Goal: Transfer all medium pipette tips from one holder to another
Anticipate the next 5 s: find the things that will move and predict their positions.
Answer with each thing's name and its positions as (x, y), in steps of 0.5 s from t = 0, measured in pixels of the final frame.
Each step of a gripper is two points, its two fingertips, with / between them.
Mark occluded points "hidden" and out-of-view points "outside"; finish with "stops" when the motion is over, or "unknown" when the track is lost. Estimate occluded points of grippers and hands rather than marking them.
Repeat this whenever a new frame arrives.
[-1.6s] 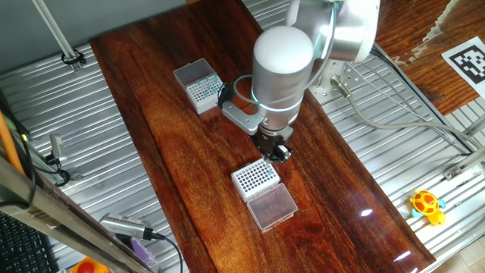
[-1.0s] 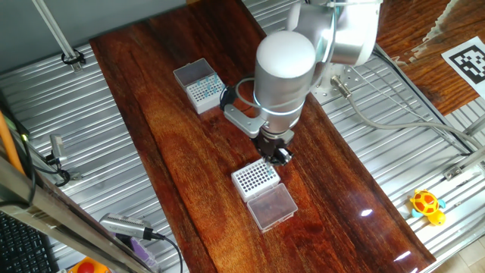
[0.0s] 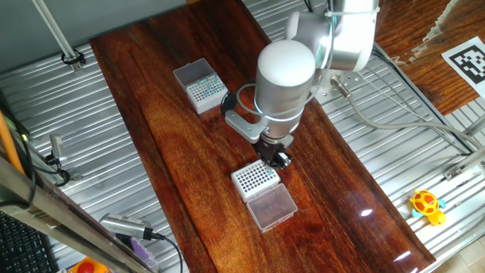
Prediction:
gripper: (268, 165)/(267, 164) (270, 166)/(263, 160) (257, 141)/(248, 137) (248, 128)/(242, 126) (247, 129)/(242, 126) (248, 129)/(243, 125) (233, 110)/(232, 110) (212, 92)/(209, 91) (202, 89)/(196, 87) (203, 92)/(198, 90) (206, 93)/(201, 91)

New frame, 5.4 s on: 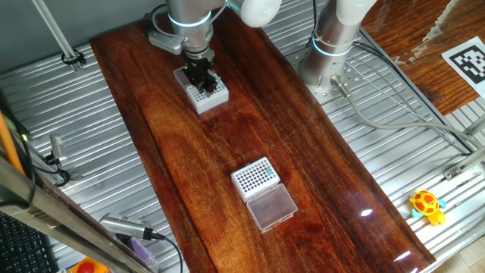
blue pipette tip: (208, 93) (208, 93) (206, 92) (204, 86) (214, 102) (224, 117) (233, 133) (245, 140) (266, 156) (268, 160) (267, 162)
gripper: (208, 94)/(203, 92) (207, 94)/(205, 93) (205, 90)/(203, 89) (201, 83)/(200, 82) (205, 96)/(204, 95) (227, 118)/(226, 117) (234, 128)/(232, 127) (247, 136)/(245, 135) (268, 154)/(266, 153) (269, 155)/(268, 154) (267, 160)/(265, 159)

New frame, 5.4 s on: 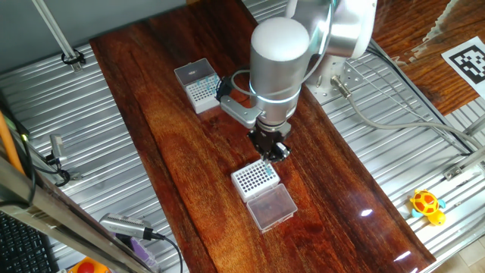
gripper: (268, 160)/(266, 159) (266, 162)/(265, 161) (265, 165)/(263, 164) (266, 163)/(258, 158) (256, 137)/(245, 131) (253, 121)/(241, 116) (245, 116)/(235, 110) (224, 96)/(214, 90) (220, 89)/(209, 85) (207, 89)/(197, 84) (200, 82)/(190, 76)

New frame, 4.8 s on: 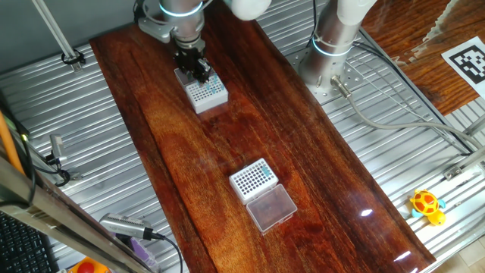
blue pipette tip: (199, 83) (199, 83) (199, 83) (199, 83) (198, 81) (201, 84) (206, 90) (216, 104) (225, 114) (229, 117) (246, 132)
gripper: (200, 83)/(190, 77) (198, 80)/(191, 77) (198, 82)/(193, 80) (199, 82)/(194, 80) (197, 80)/(195, 79) (197, 71)/(195, 70) (202, 84)/(200, 83) (222, 106)/(220, 105) (225, 110)/(223, 109) (235, 117)/(233, 117) (258, 138)/(256, 138)

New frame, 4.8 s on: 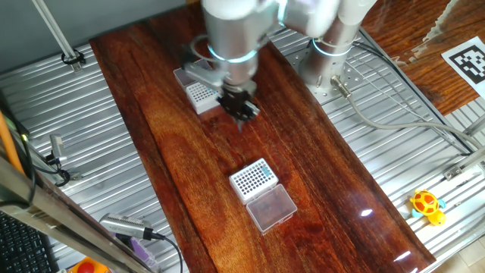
blue pipette tip: (240, 125) (253, 142) (261, 153) (261, 156) (261, 158) stops
gripper: (245, 125)/(243, 124) (260, 146)/(259, 145) (264, 150)/(263, 149) (263, 153)/(262, 152) (262, 155)/(260, 154) stops

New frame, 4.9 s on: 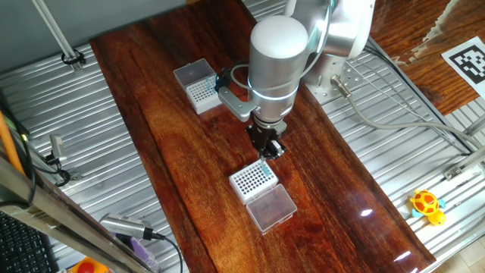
gripper: (263, 157)/(262, 156) (263, 155)/(262, 154) (263, 155)/(262, 154) (263, 156)/(262, 155) (262, 159)/(260, 158) (260, 157)/(252, 150) (242, 128)/(237, 124) (235, 100)/(230, 97) (233, 96)/(228, 93) (222, 83)/(217, 79) (206, 78)/(202, 75)

